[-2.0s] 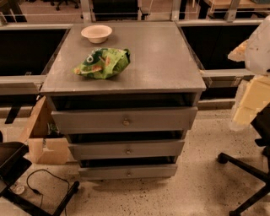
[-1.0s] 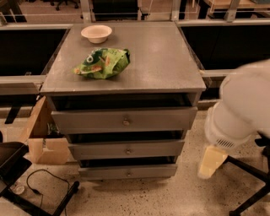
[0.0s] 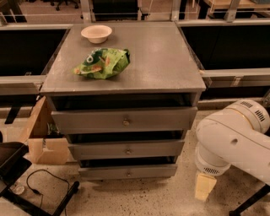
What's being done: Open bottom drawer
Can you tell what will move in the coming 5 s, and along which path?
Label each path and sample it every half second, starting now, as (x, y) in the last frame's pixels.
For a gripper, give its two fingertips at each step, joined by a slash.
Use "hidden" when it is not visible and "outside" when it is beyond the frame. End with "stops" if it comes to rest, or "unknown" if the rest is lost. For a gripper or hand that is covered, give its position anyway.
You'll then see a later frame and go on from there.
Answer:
robot gripper with yellow fingers: (200, 199)/(202, 165) (186, 201)/(189, 173) (171, 207)/(175, 184) (165, 203)/(169, 183) (163, 201)/(166, 181) (158, 205)/(161, 186) (155, 205)/(158, 188) (155, 203)/(157, 186) (154, 197)/(156, 182) (152, 193)/(155, 178) (152, 187)/(154, 176)

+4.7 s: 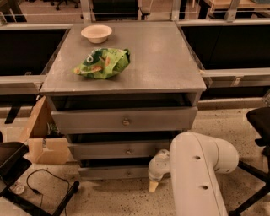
grey drawer with round knob: (128, 170) (128, 170) (128, 170) (128, 171) (128, 172) (128, 173) (128, 174) stops
robot gripper with yellow fingers: (151, 192)/(154, 177) (152, 185)/(154, 175) (154, 179)/(154, 174) (155, 179)/(155, 174) (156, 178)/(156, 175) (157, 180)/(157, 176) (158, 181)/(158, 177) (159, 182)/(159, 178) stops

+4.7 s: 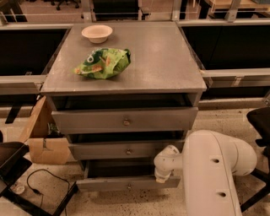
grey drawer with round knob: (128, 175) (128, 175) (128, 175) (128, 175) (128, 175) (128, 176) (128, 177) (128, 178) (129, 180) stops
robot gripper with yellow fingers: (160, 184)/(160, 180) (160, 184)/(160, 180) (160, 188)/(160, 181) (160, 194)/(161, 182) (159, 200)/(161, 184) (162, 198)/(162, 187) (162, 193)/(162, 187) (163, 192)/(162, 187) (163, 193)/(162, 189) stops

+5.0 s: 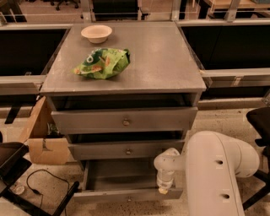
grey drawer with round knob: (129, 181) (129, 181) (129, 181) (129, 181) (129, 181) (129, 181) (129, 183) (129, 186) (129, 188) stops
robot gripper with yellow fingers: (163, 194)/(162, 190) (163, 194)/(162, 190) (162, 199)/(162, 189) (160, 206)/(162, 186) (160, 209)/(162, 185) (161, 213)/(163, 192) (161, 211)/(163, 198) (162, 209)/(162, 202) (162, 210)/(162, 205) stops

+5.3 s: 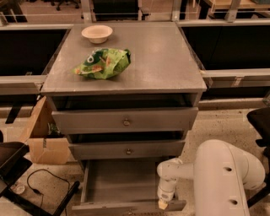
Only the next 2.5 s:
robot gripper with yellow fingers: (162, 209)/(162, 205) (162, 209)/(162, 205) (162, 212)/(163, 203) (161, 214)/(163, 199) (164, 214)/(166, 197) (168, 214)/(169, 197)

